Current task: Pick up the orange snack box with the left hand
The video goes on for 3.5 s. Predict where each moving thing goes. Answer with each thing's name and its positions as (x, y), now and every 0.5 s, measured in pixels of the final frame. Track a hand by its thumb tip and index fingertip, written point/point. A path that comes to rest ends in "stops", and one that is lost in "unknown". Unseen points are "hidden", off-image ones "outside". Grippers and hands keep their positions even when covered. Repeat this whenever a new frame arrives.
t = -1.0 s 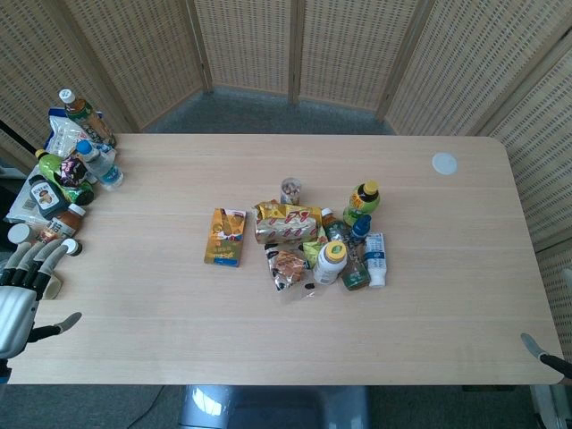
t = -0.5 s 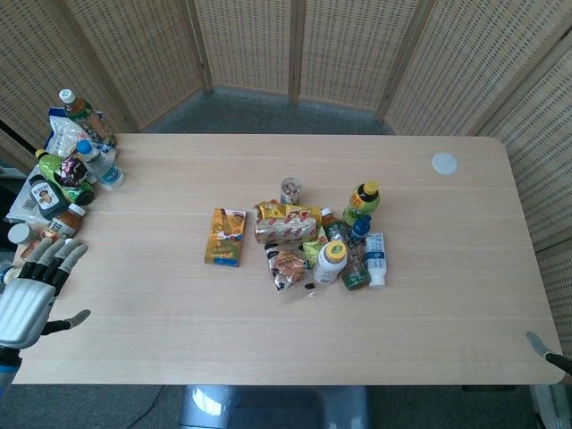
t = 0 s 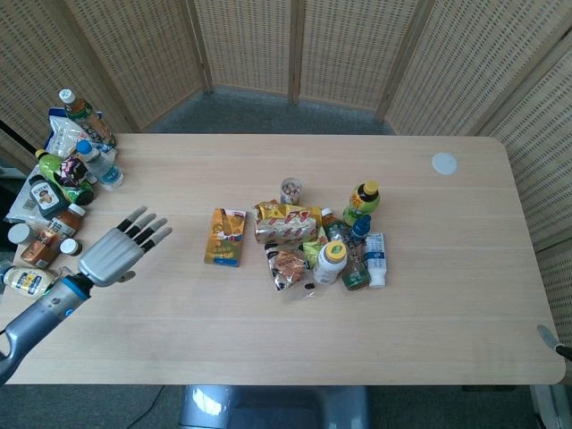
orange snack box: (225, 237) (225, 237) (225, 237) (225, 237) (226, 237) (227, 227) (227, 203) (223, 181)
left robot hand: (134, 273)/(171, 230) (190, 264)/(220, 234) (214, 257)/(248, 237) (210, 255)/(250, 241) (209, 252)/(248, 247) (211, 245)/(248, 245) (210, 225)/(248, 224) (206, 206)/(248, 203)
right robot hand: (539, 326)/(570, 266) (545, 322)/(570, 264) (552, 320)/(570, 263) (556, 320)/(570, 263) (559, 320)/(570, 263) (560, 322)/(570, 265) (558, 326)/(570, 268) (559, 329)/(570, 272)

